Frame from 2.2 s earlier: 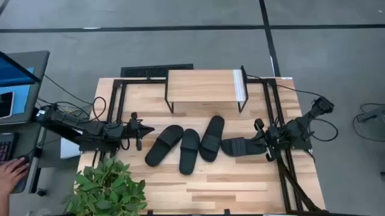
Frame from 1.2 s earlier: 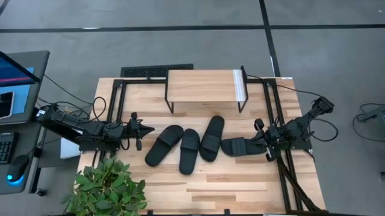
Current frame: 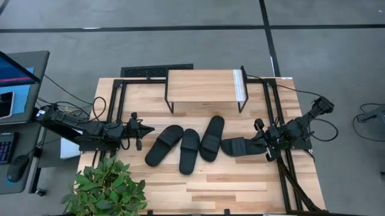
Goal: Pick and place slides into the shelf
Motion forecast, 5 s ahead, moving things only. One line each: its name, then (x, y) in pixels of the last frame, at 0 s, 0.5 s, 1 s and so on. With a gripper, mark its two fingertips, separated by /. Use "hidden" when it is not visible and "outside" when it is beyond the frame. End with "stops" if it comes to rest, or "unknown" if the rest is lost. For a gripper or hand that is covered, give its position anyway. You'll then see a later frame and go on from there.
robot's left gripper: (155, 129)/(155, 129) (155, 128)/(155, 128) (155, 133)/(155, 133) (154, 143)/(154, 143) (154, 140)/(154, 141) (155, 136)/(154, 141) (158, 133)/(157, 139) (161, 137)/(160, 143) (164, 135)/(163, 141) (166, 132)/(166, 137) (165, 133)/(165, 133)

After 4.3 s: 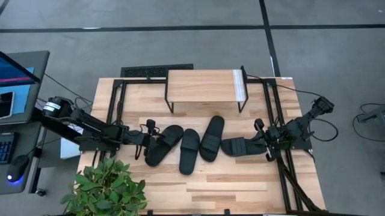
black slide sandal: (164, 145) (163, 145) (163, 144) (163, 143) (164, 142) (167, 140) (173, 134) (178, 125) (184, 110) (193, 93) (198, 78)
robot's left gripper: (166, 136)/(165, 142) (165, 131)/(165, 135) (166, 133)/(166, 133) (168, 133)/(168, 133) (169, 130)/(169, 130) (172, 129)/(172, 129) (177, 123)/(177, 123) (181, 112)/(181, 112) (182, 93)/(182, 93) (195, 77)/(195, 77) (198, 62)/(198, 62)

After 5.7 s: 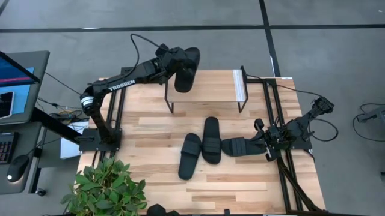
black slide sandal: (187, 70) (185, 73) (183, 77) (182, 81) (180, 84) stops
robot's left gripper: (182, 56)/(182, 56) (181, 61)/(181, 61) (179, 64)/(179, 64) (177, 68)/(177, 68) (175, 72)/(175, 72) (174, 72)/(174, 72) (173, 72)/(173, 72) (173, 73)/(174, 74) stops

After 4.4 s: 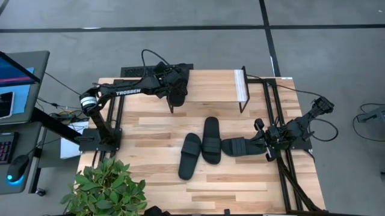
robot's left gripper: (174, 74)/(175, 75) (173, 74)/(174, 75) (173, 75)/(174, 76) (173, 74)/(174, 75) (171, 73)/(176, 78) (172, 74)/(176, 78) (173, 74)/(177, 78) (174, 77)/(178, 82) (176, 82)/(180, 87) (172, 79)/(177, 86) (161, 78)/(164, 85)

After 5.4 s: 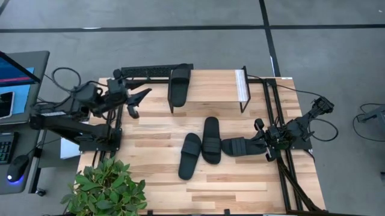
robot's left gripper: (147, 82)/(150, 89) (139, 93)/(141, 99) (131, 95)/(133, 102) (130, 99)/(132, 105) (131, 100)/(133, 106) stops
robot's right gripper: (246, 143)/(246, 143) (246, 143)/(246, 143) (247, 142)/(247, 142) (249, 138)/(249, 138) (248, 137)/(248, 137) (240, 134)/(240, 132) (233, 130)/(234, 125) (224, 140)/(224, 135) (219, 143)/(219, 138) stops

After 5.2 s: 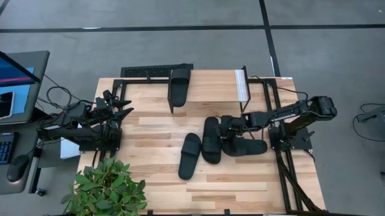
black slide sandal: (211, 141) (211, 141) (212, 141) (212, 139) (213, 129) (218, 131) (217, 127) (214, 98) (216, 70) (223, 62) (228, 63)
robot's left gripper: (132, 102)/(134, 108) (133, 102)/(134, 108) (133, 102)/(134, 108) (133, 102)/(134, 108) (133, 102)/(134, 108) (133, 102)/(134, 108) (133, 103)/(135, 109) (133, 102)/(134, 108) (138, 104)/(139, 111) (139, 103)/(140, 109) (154, 104)/(155, 111)
robot's right gripper: (218, 141)/(217, 137) (220, 144)/(219, 139) (220, 143)/(220, 142) (219, 139)/(219, 139) (218, 131)/(218, 131) (223, 136)/(223, 136) (220, 139)/(220, 139) (216, 106)/(216, 106) (215, 73)/(215, 73) (226, 65)/(226, 65) (228, 66)/(228, 66)

